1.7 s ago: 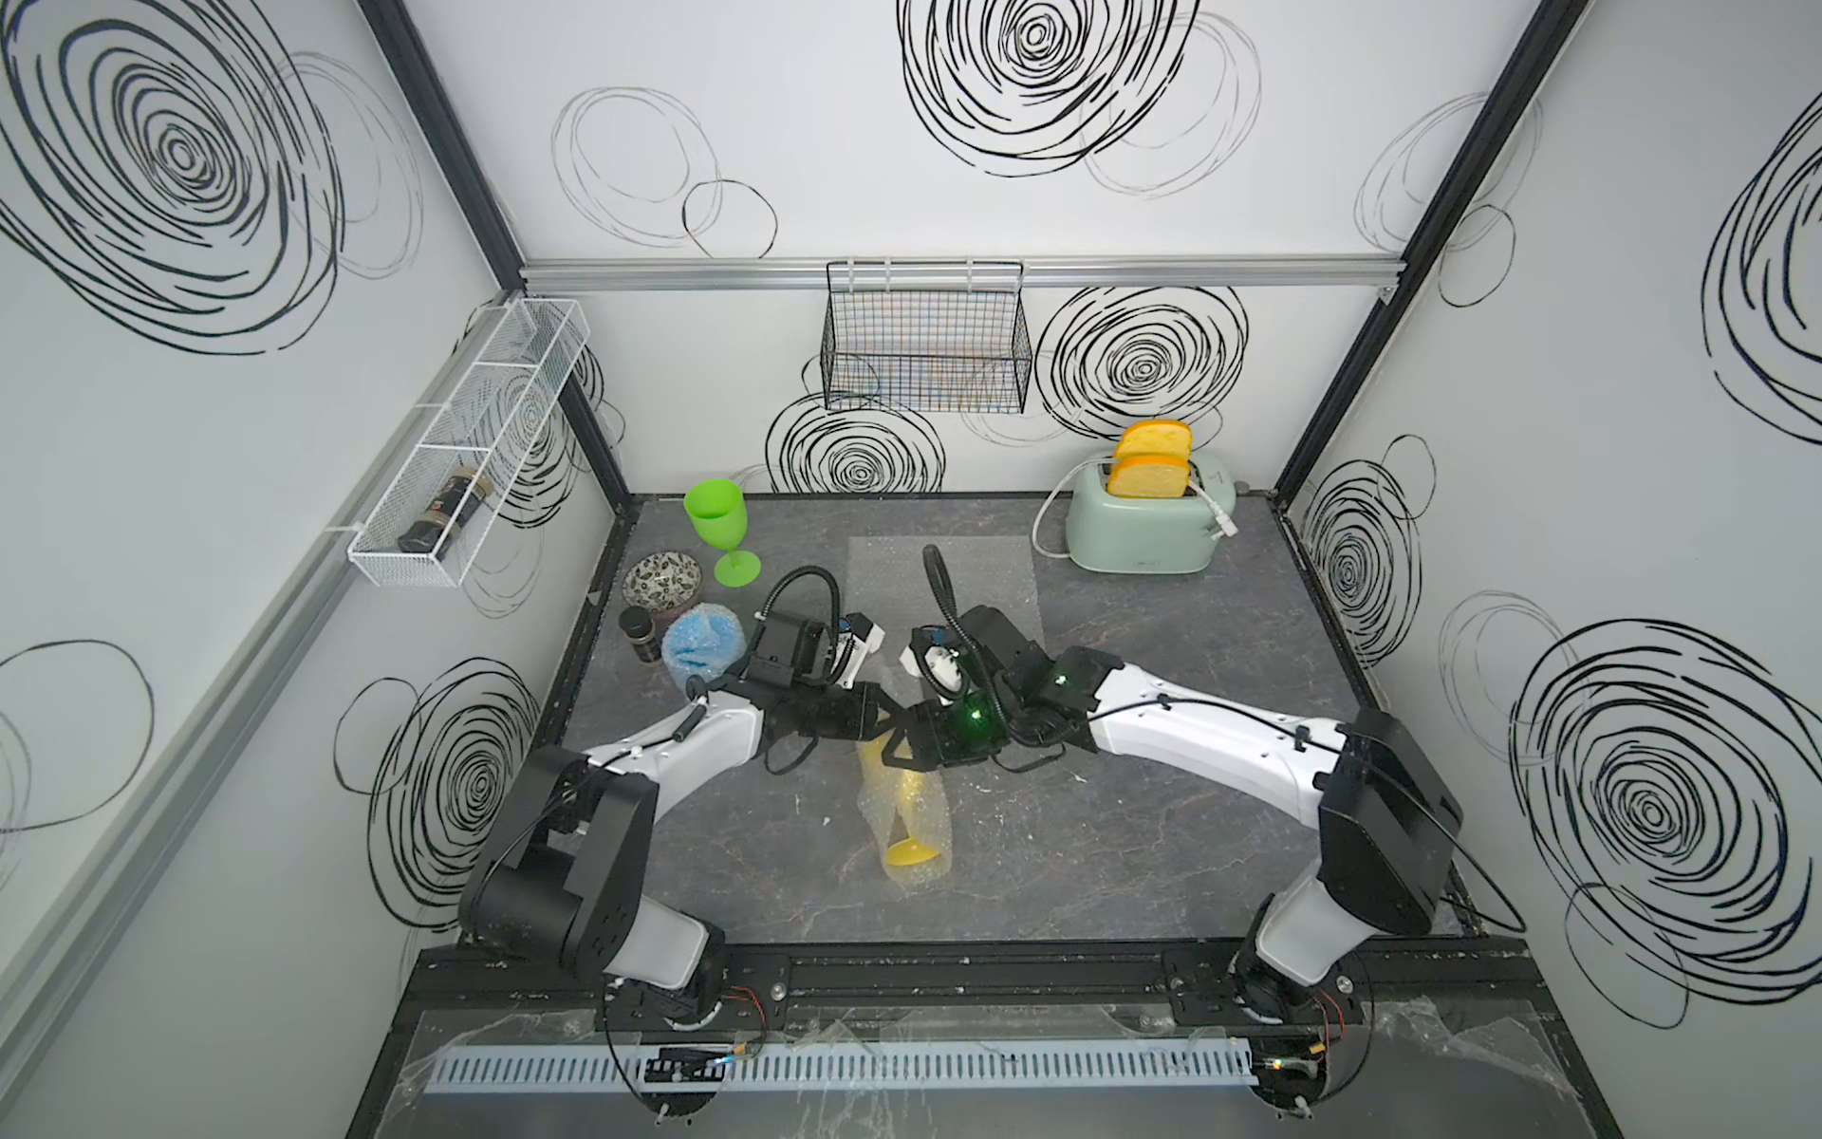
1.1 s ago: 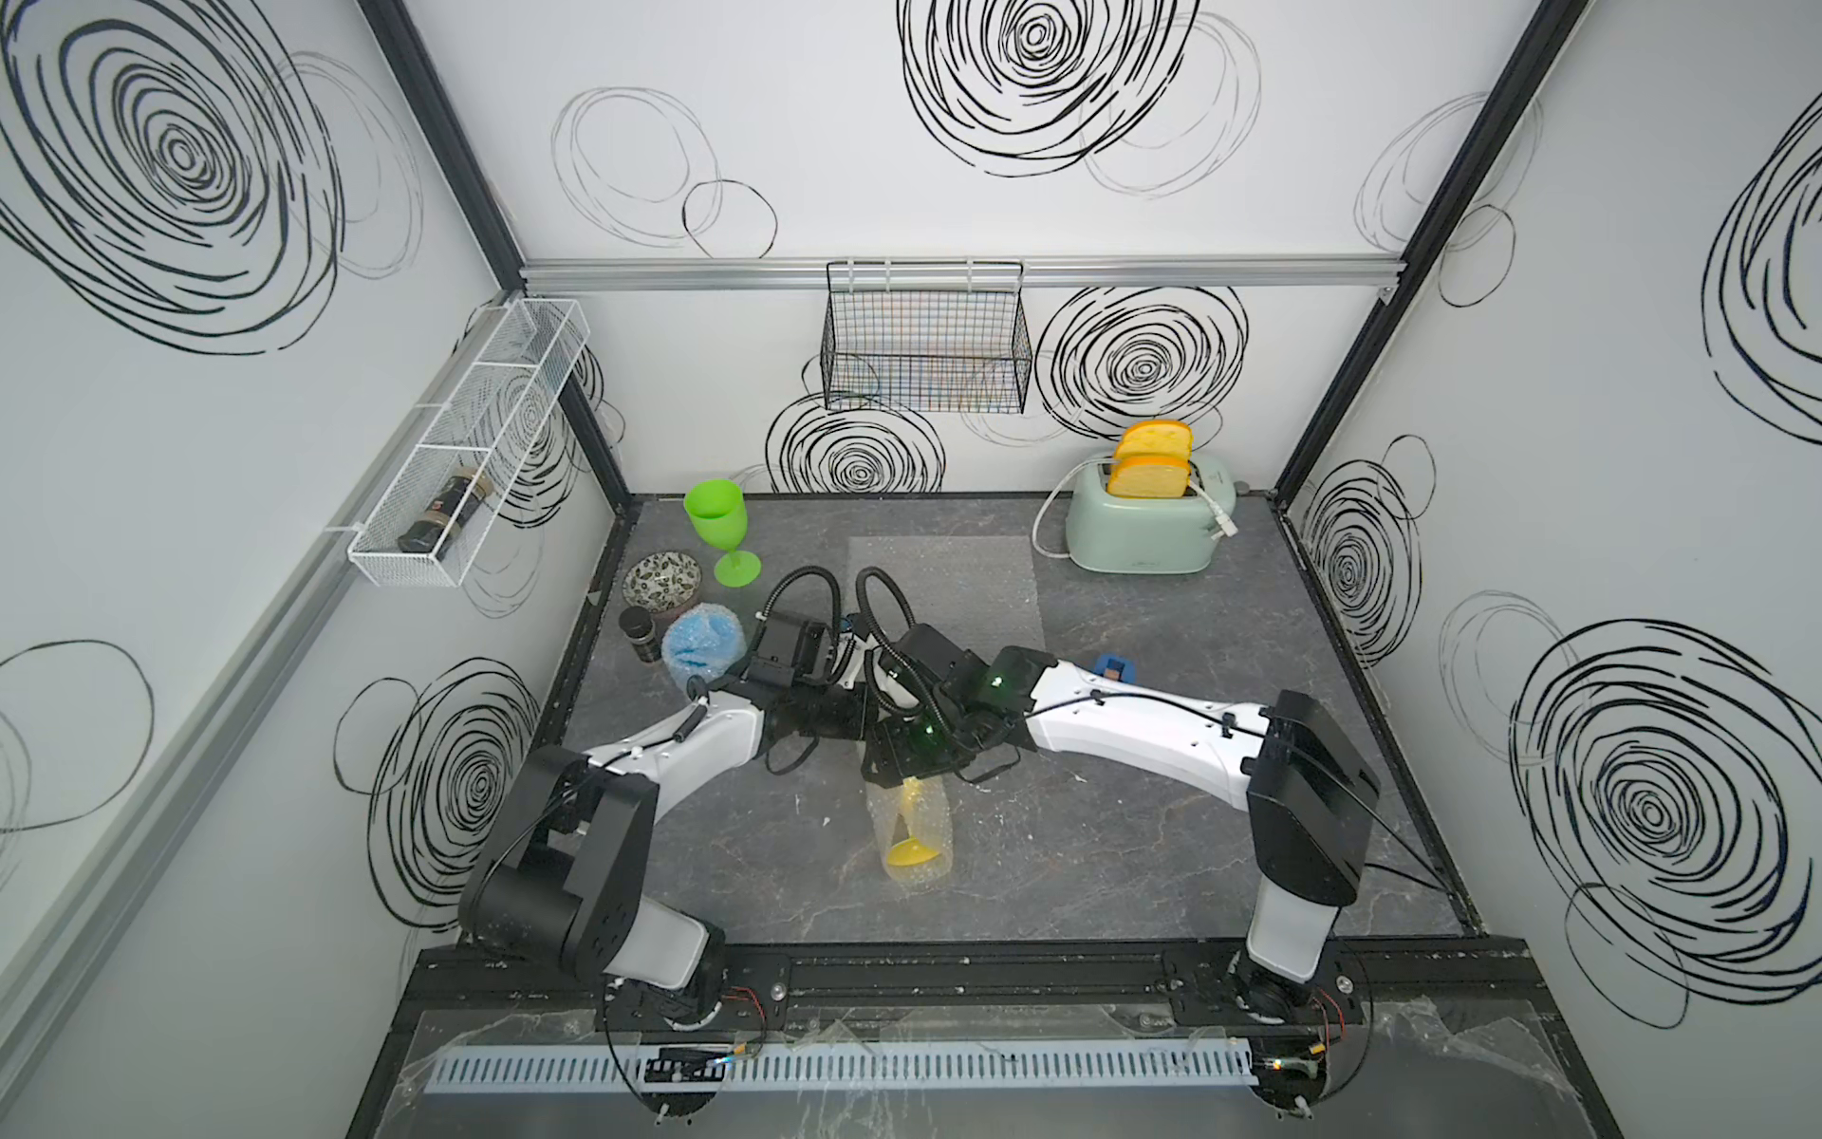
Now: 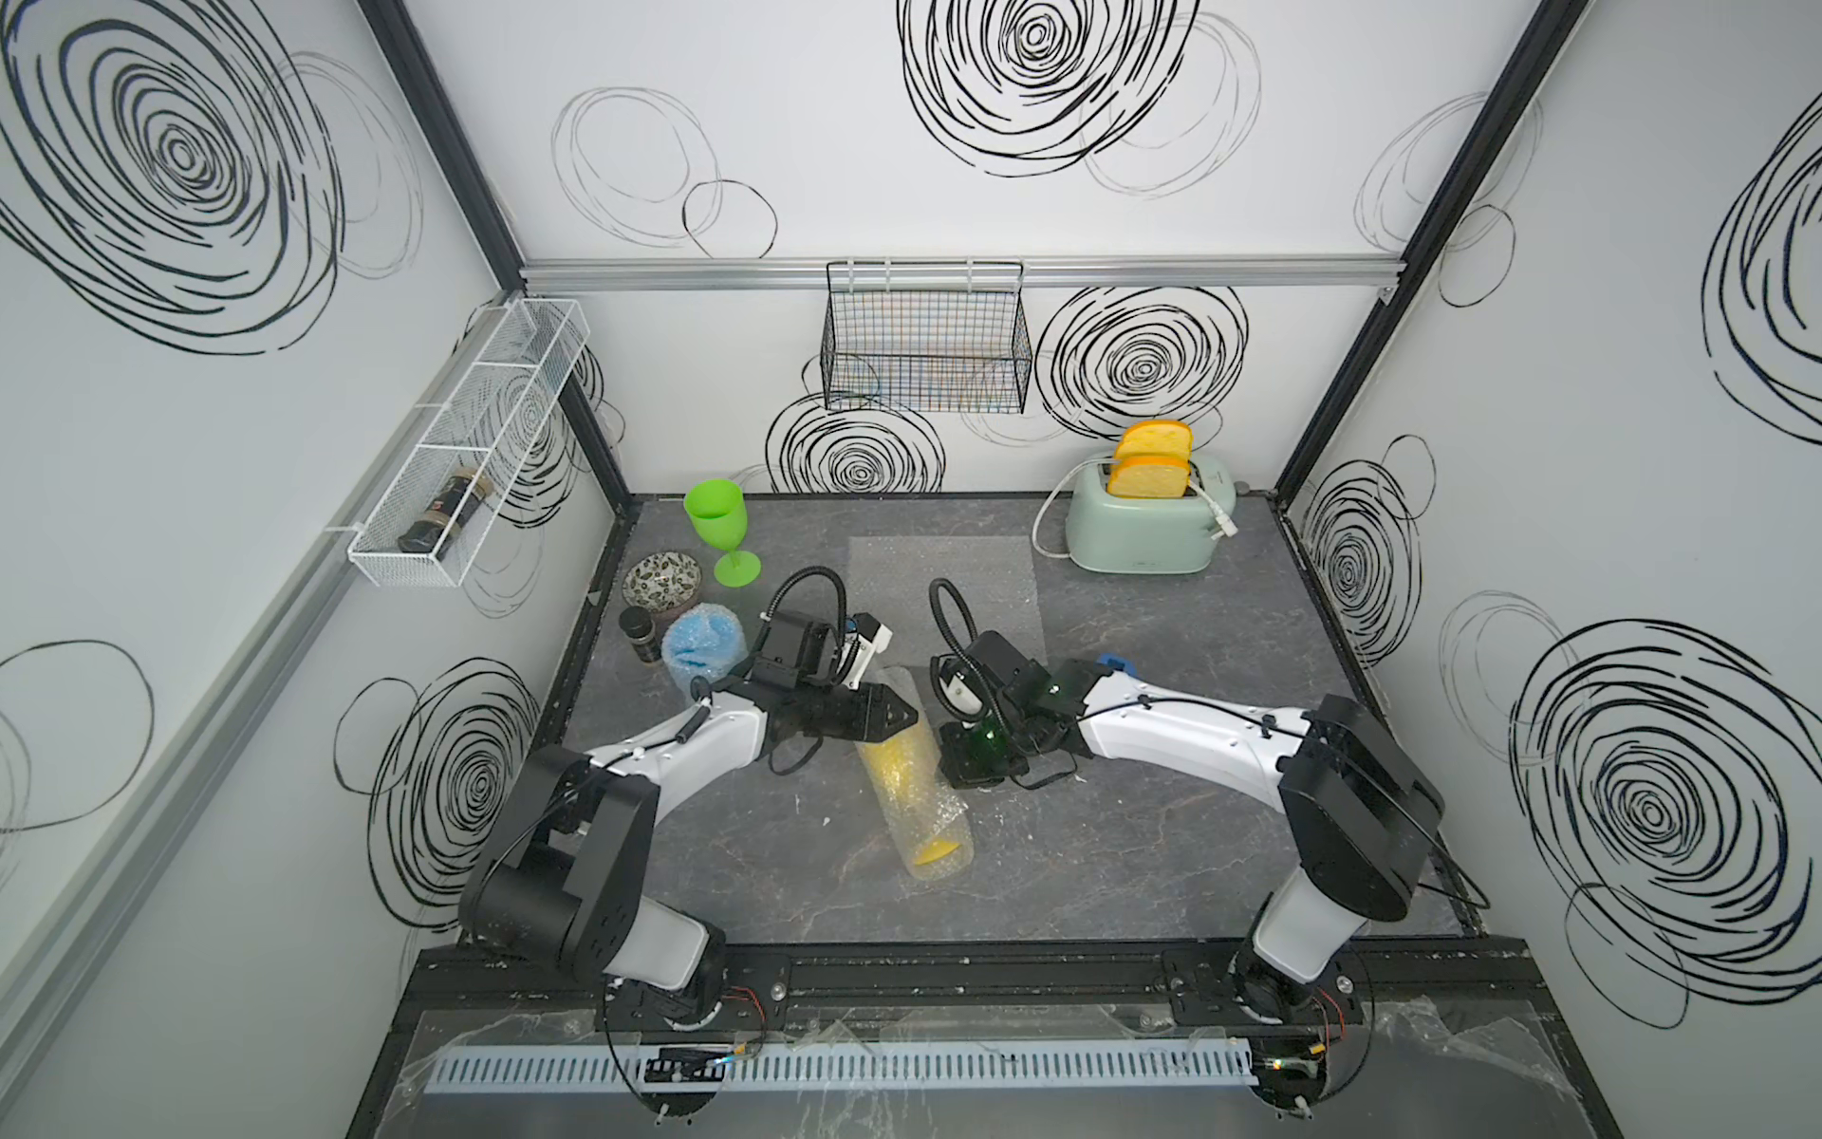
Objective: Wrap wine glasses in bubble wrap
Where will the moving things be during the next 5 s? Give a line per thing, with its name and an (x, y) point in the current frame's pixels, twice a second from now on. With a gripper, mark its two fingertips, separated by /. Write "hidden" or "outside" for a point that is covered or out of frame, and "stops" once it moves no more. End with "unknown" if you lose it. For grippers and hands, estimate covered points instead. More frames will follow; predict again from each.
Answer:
robot's left gripper: (899, 715)/(914, 716) (898, 713)/(913, 714) (898, 713)/(913, 714) (899, 713)/(914, 714) (895, 706)/(925, 708) (843, 735)/(893, 722) (861, 763)/(909, 742) (873, 746)/(915, 730) stops
robot's right gripper: (937, 781)/(943, 780) (929, 732)/(961, 729) (932, 772)/(951, 771) (941, 791)/(943, 791) (929, 806)/(931, 806) (926, 811)/(928, 811) (925, 812)/(926, 812) (923, 812)/(925, 812) (975, 730)/(995, 734) (1115, 706)/(1129, 718) (1108, 702)/(1117, 712)

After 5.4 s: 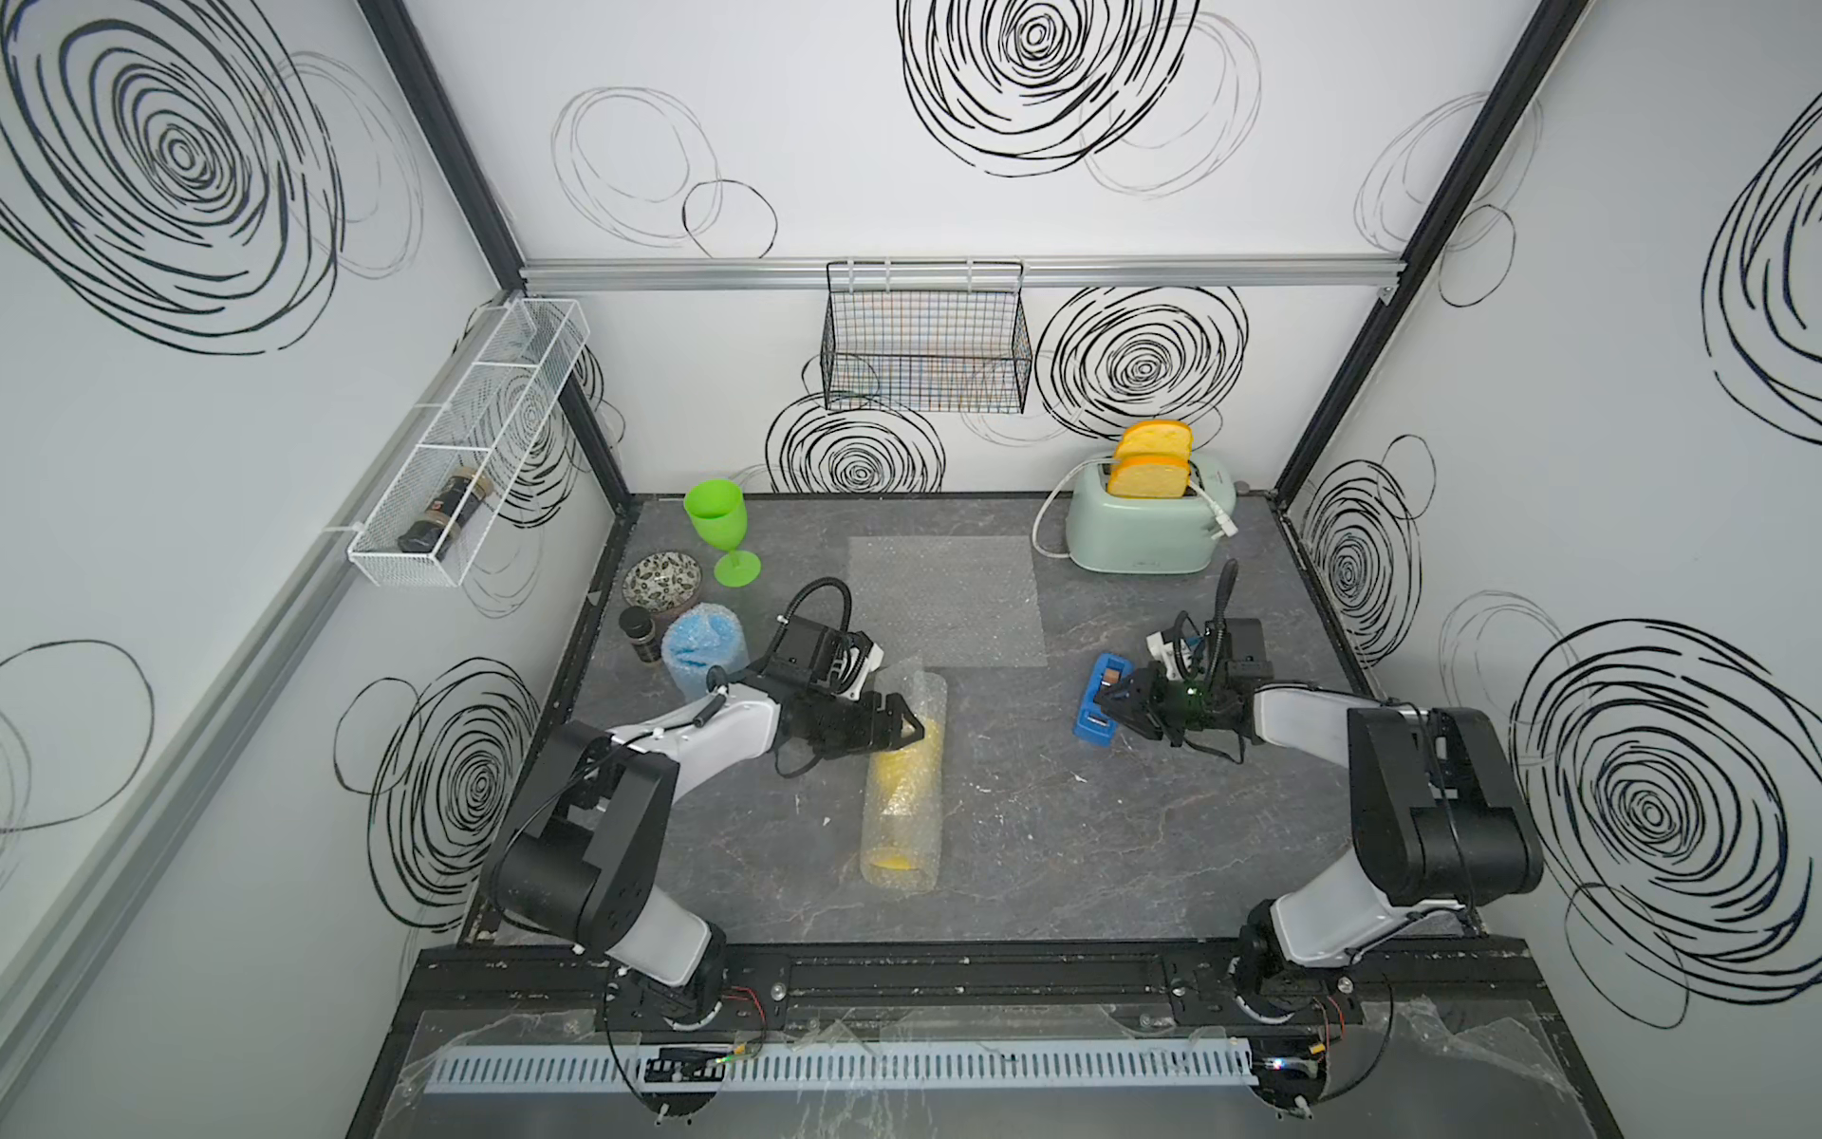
robot's right gripper: (1096, 698)/(1104, 709) (1096, 703)/(1097, 704) (1110, 682)/(1110, 683) (1115, 679)/(1116, 681) (1122, 667)/(1122, 669) (1121, 651)/(1121, 653) (1120, 639)/(1120, 641) (1114, 650)/(1114, 651) (1121, 632)/(1122, 634) (1132, 635)/(1132, 636) (1135, 719)/(1136, 720)

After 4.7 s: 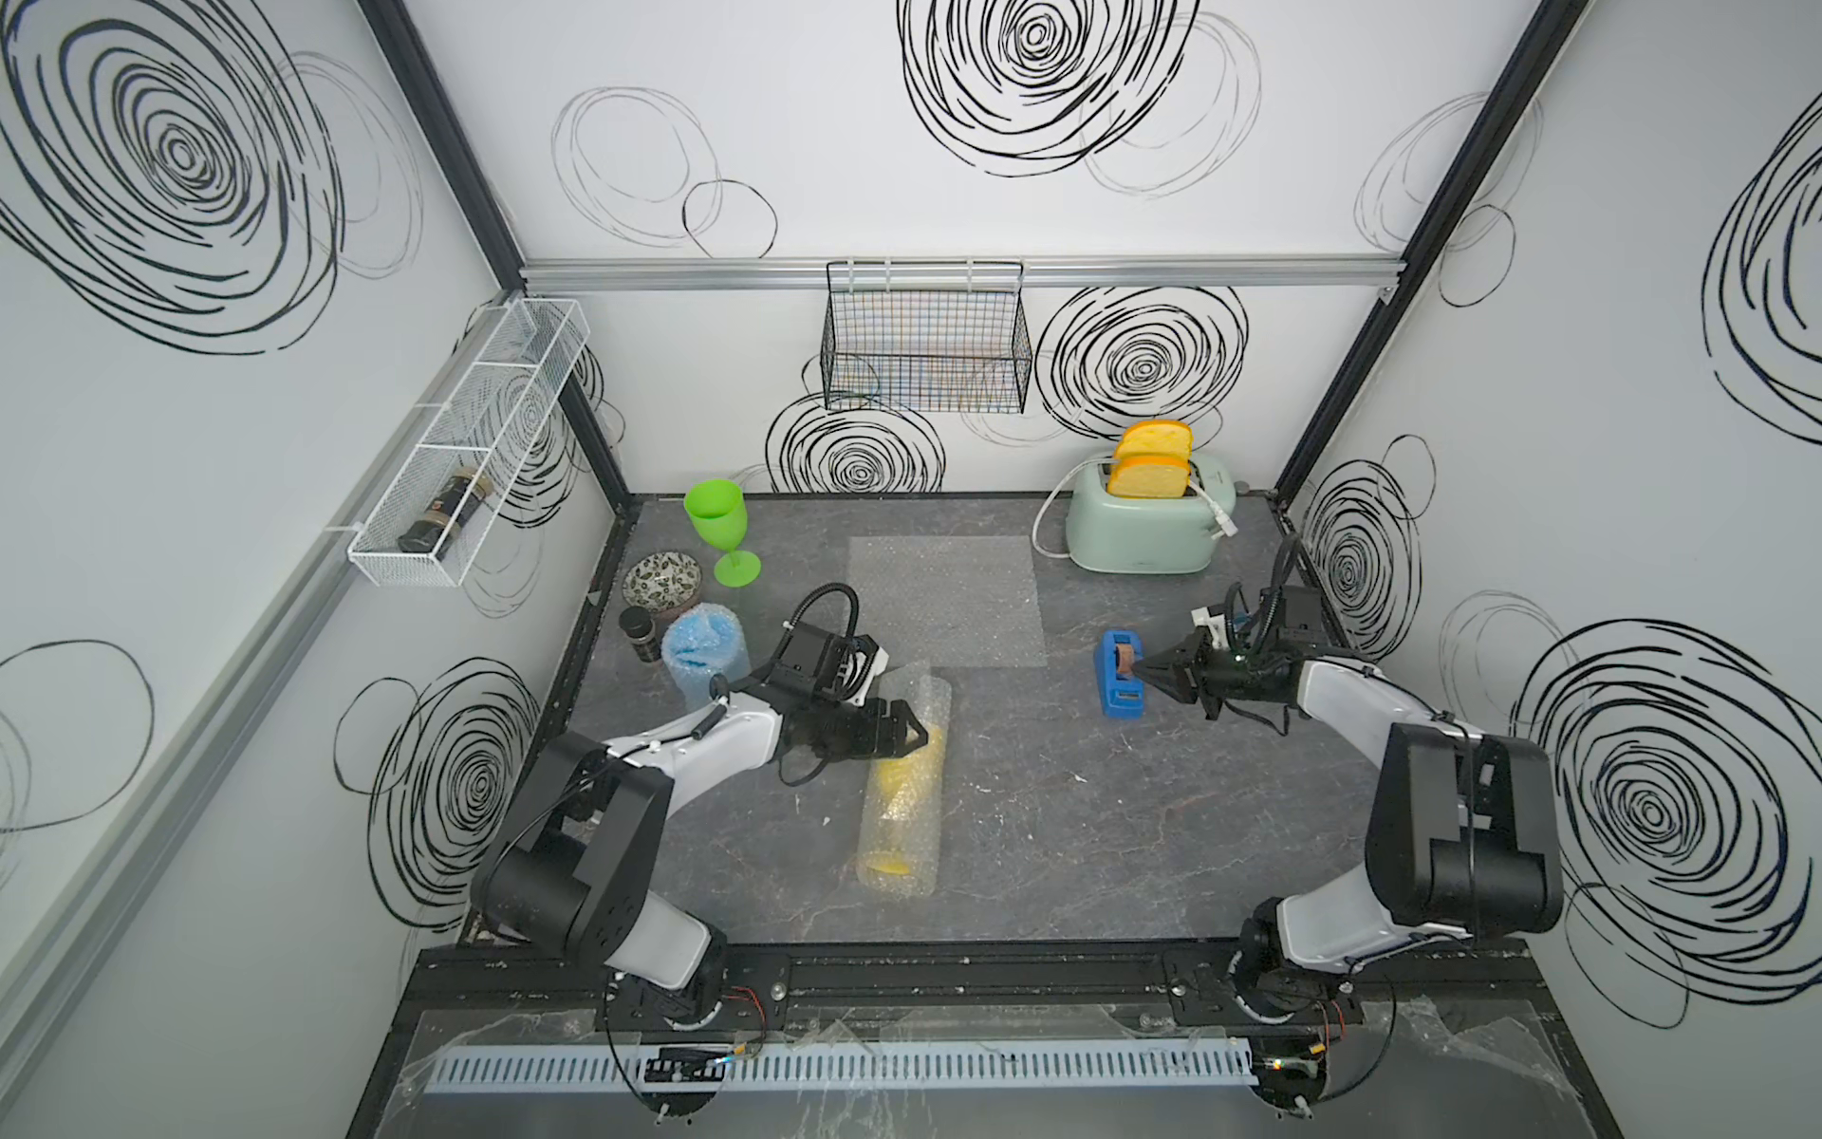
robot's right gripper: (1133, 668)/(1134, 669) (1134, 738)/(1135, 739) (1131, 739)/(1133, 740) (1127, 756)/(1129, 758) (1011, 744)/(1012, 744) (951, 776)/(952, 775) (935, 775)/(936, 774) (932, 775)/(941, 772) (936, 773)/(951, 771) (946, 772)/(971, 769) (960, 763)/(962, 763)

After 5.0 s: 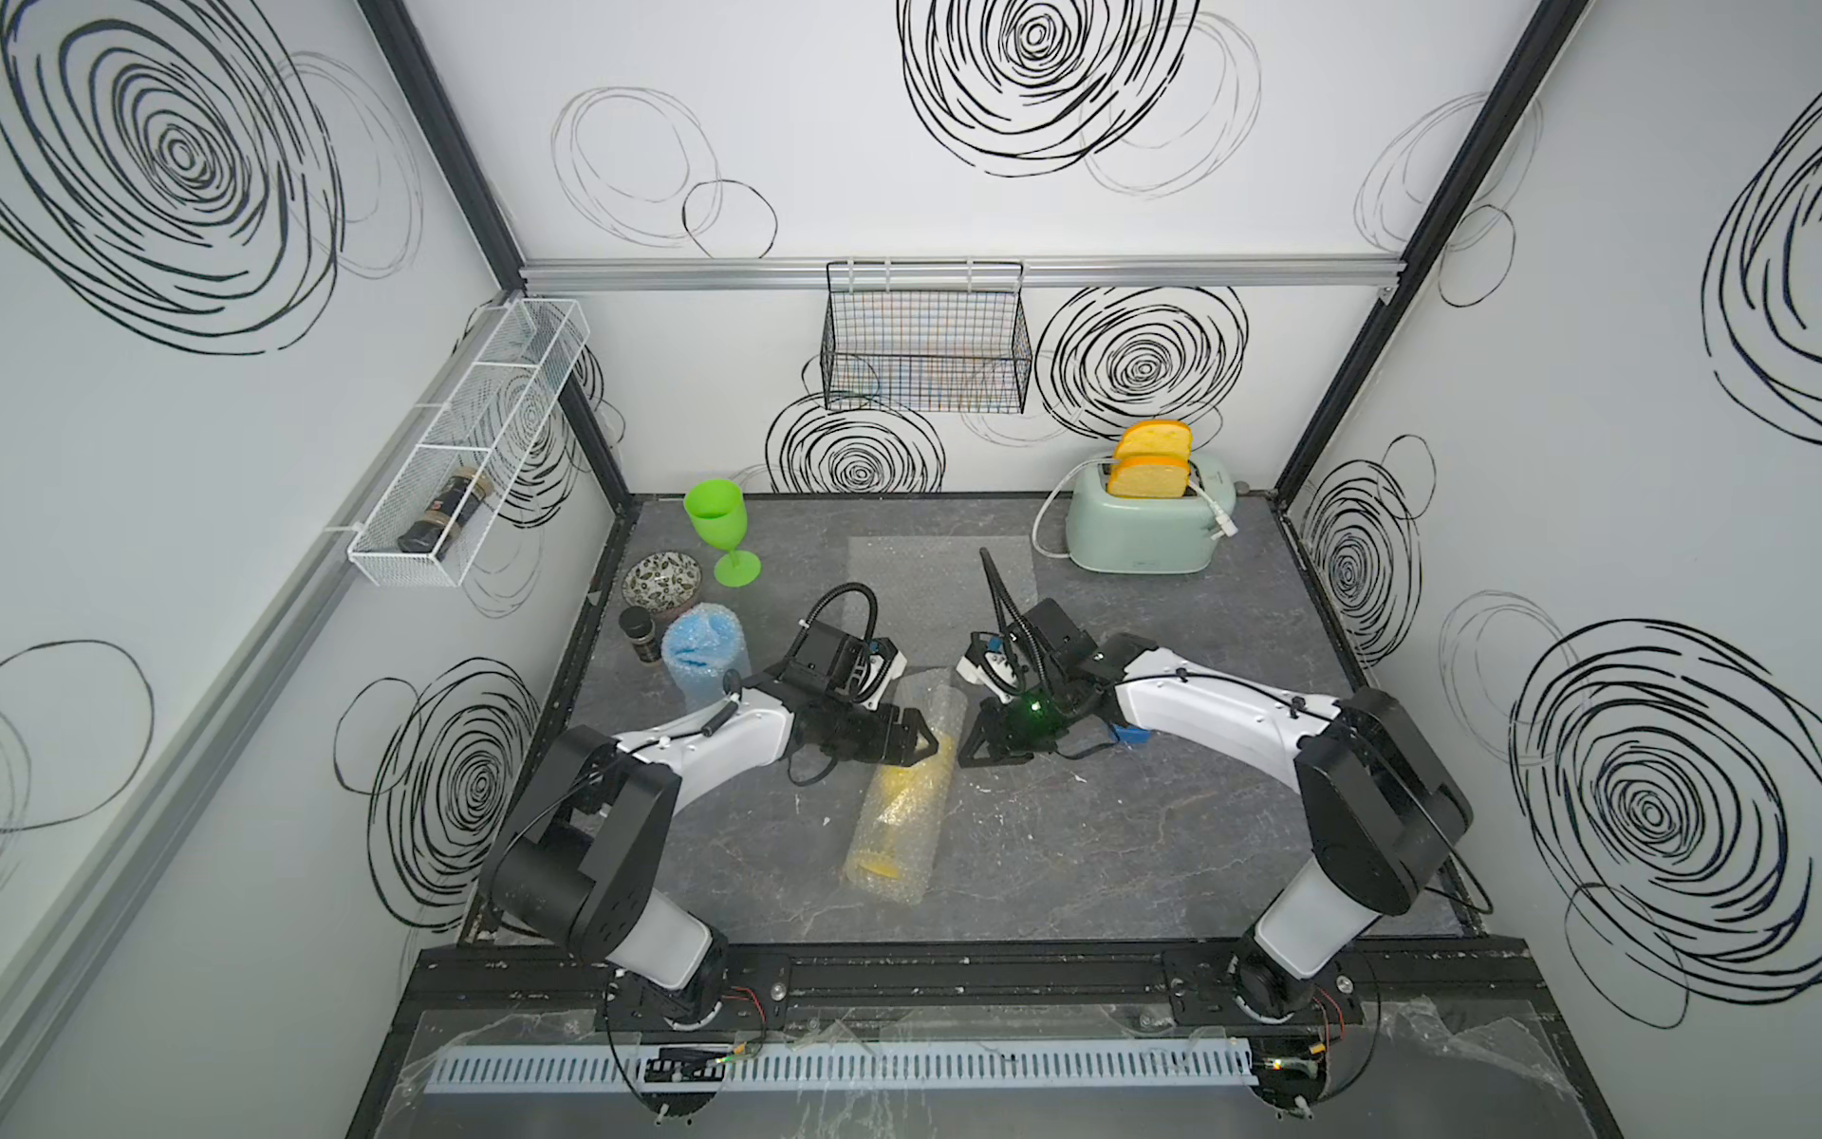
bubble-wrapped yellow wine glass: (908, 786) (908, 787) (908, 789) (909, 789) (911, 789) (914, 774) (919, 748) (924, 723) (935, 714) (947, 708) (959, 703)
robot's left gripper: (890, 745)/(936, 749) (889, 747)/(935, 750) (891, 747)/(937, 751) (889, 747)/(936, 751) (890, 747)/(936, 751) (898, 753)/(941, 753) (899, 753)/(940, 750) (910, 705)/(946, 709) (921, 653)/(951, 699) (937, 685)/(954, 747) (926, 694)/(946, 759)
robot's right gripper: (960, 763)/(962, 763) (931, 767)/(932, 767) (938, 771)/(939, 771) (939, 780)/(940, 780) (946, 783)/(947, 784) (943, 752)/(973, 760) (926, 777)/(955, 783) (929, 741)/(958, 740) (952, 692)/(986, 662) (963, 737)/(997, 694) (962, 742)/(996, 698)

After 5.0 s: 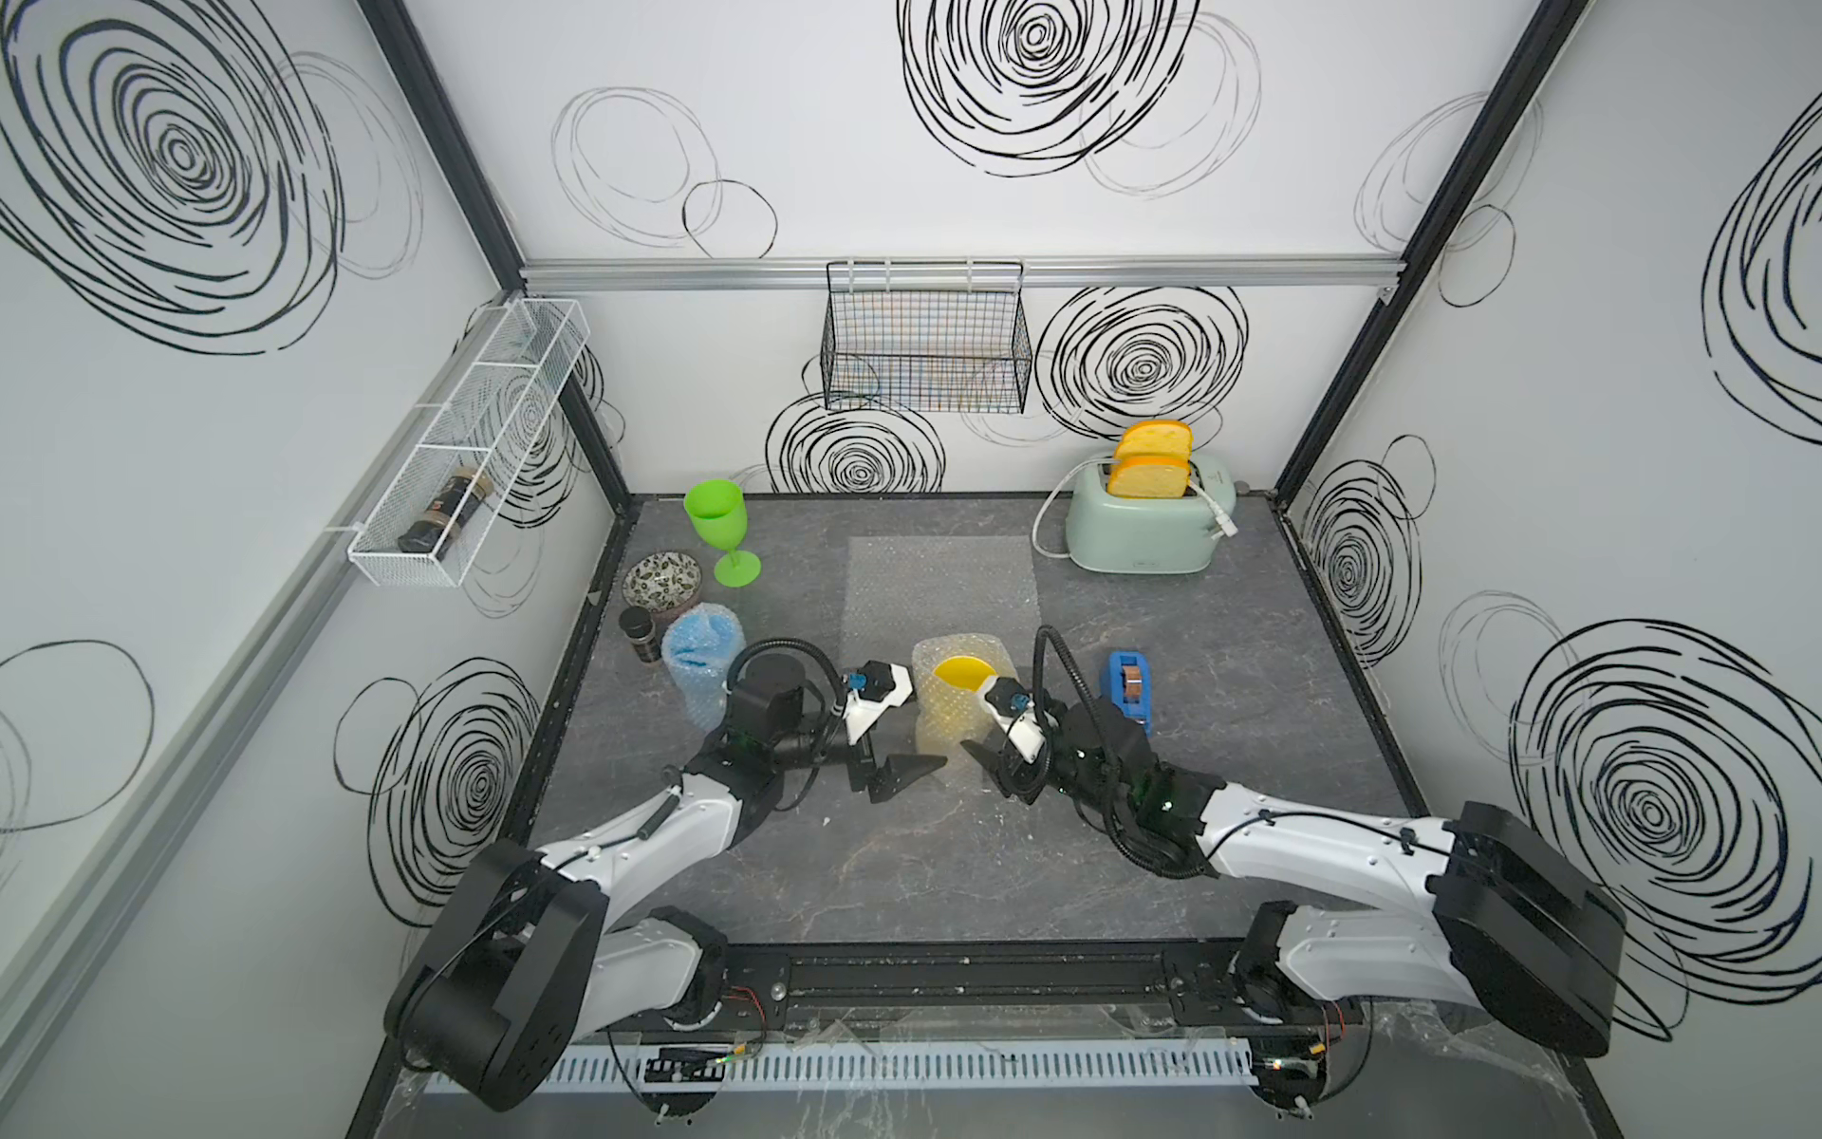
bubble-wrapped yellow wine glass: (959, 703) (962, 706) (959, 712) (942, 715) (939, 709) (937, 700) (917, 709) (920, 724) (922, 743) (920, 755) (918, 767)
robot's left gripper: (926, 694)/(946, 759) (901, 689)/(928, 750) (897, 652)/(934, 690) (901, 689)/(937, 709) (910, 681)/(932, 691) (910, 677)/(934, 686) (874, 633)/(910, 642) (896, 657)/(931, 662) (894, 690)/(930, 699) (892, 694)/(922, 709) (888, 697)/(916, 715)
robot's right gripper: (962, 742)/(996, 698) (959, 753)/(994, 703) (965, 753)/(1000, 703) (971, 751)/(1005, 708) (957, 698)/(987, 674) (936, 681)/(955, 671) (952, 691)/(961, 686) (942, 698)/(949, 692) (939, 713)/(946, 707) (928, 724)/(947, 704) (943, 674)/(963, 658)

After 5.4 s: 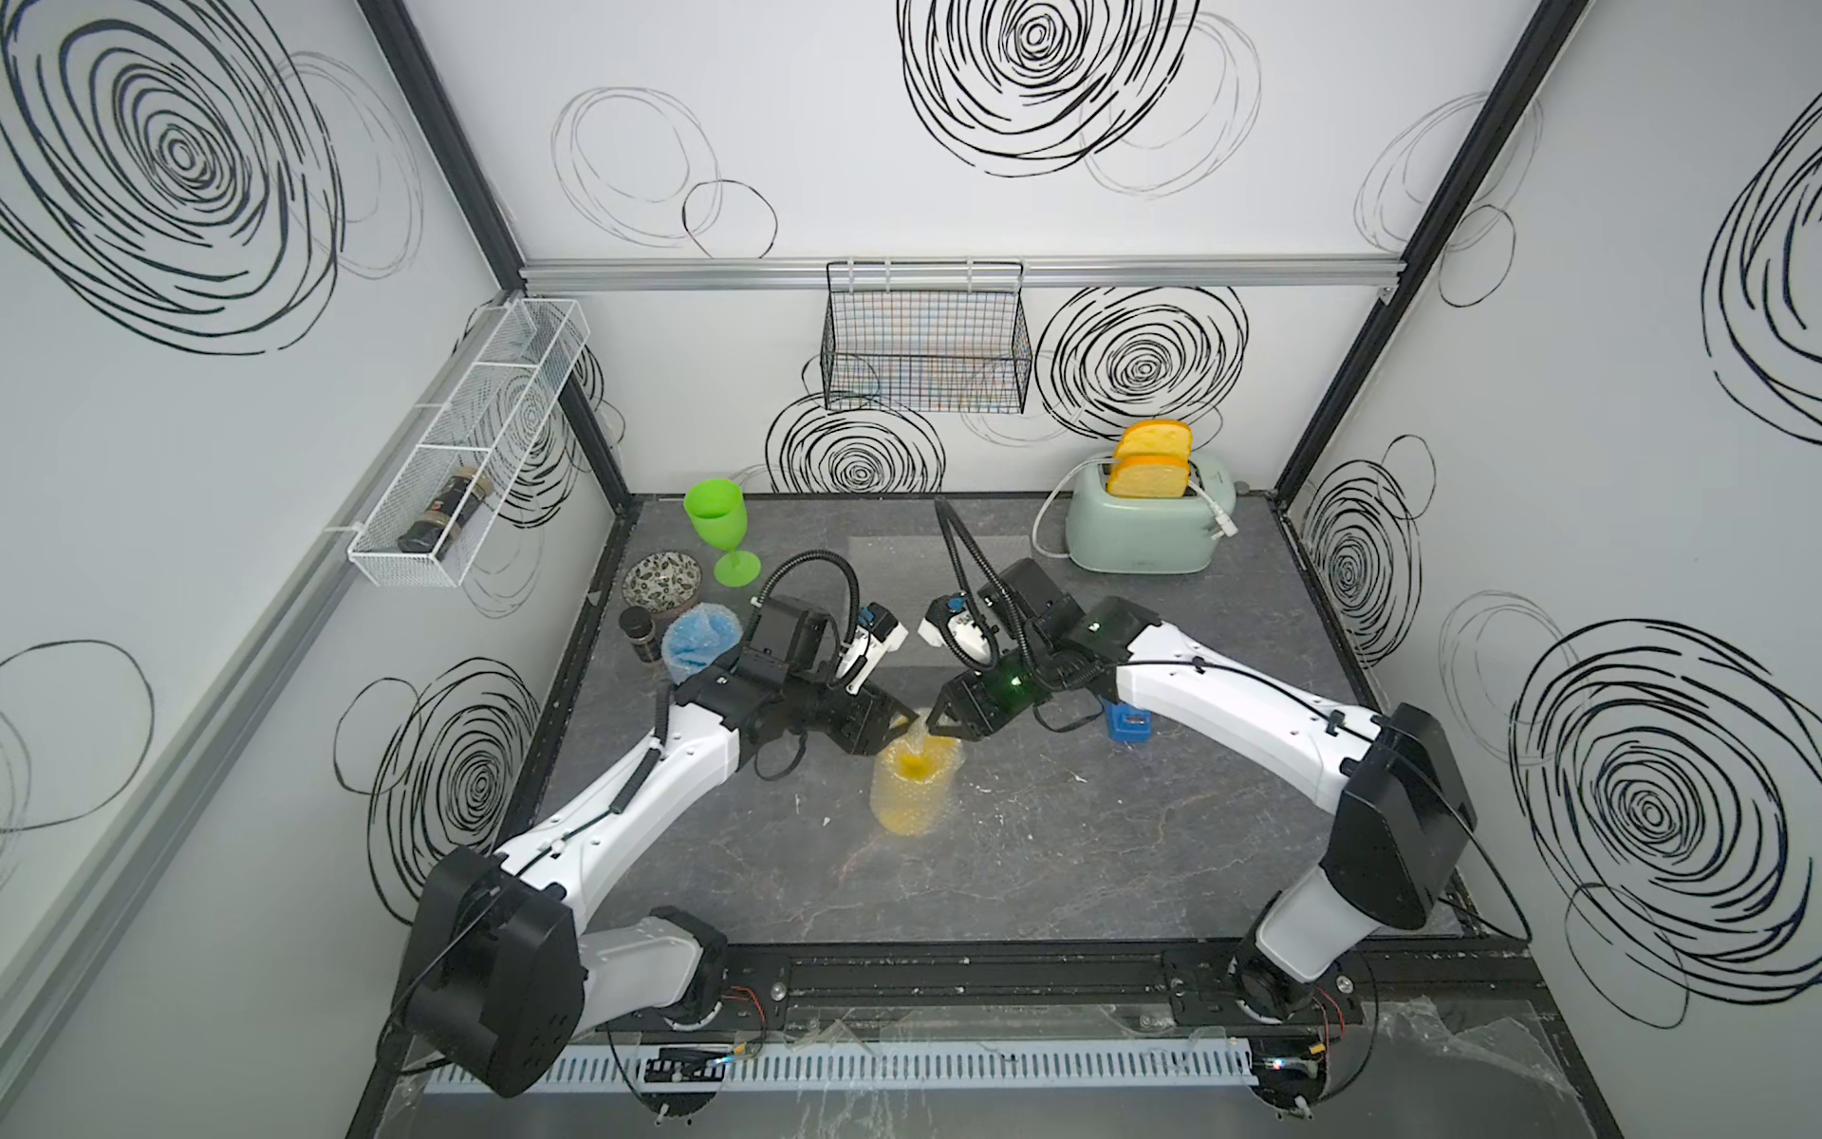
bubble-wrapped yellow wine glass: (917, 777) (1009, 697) (1101, 616) (1193, 535) (1241, 587) stops
robot's left gripper: (889, 702)/(916, 723) (885, 707)/(918, 736) (875, 656)/(915, 697) (822, 653)/(875, 684) (814, 654)/(870, 681) (809, 653)/(866, 678) (794, 603)/(856, 630) (757, 540)/(824, 561) (723, 495)/(778, 511) (724, 490)/(771, 505) (728, 502)/(764, 516)
robot's right gripper: (928, 729)/(948, 716) (925, 745)/(937, 736) (970, 675)/(976, 671) (1231, 520)/(1237, 522) (1285, 571)/(1291, 573) (1268, 578)/(1298, 588) (1273, 562)/(1317, 583) (1235, 550)/(1279, 571) (1025, 623)/(1026, 623) (947, 637)/(948, 637) (948, 691)/(950, 691)

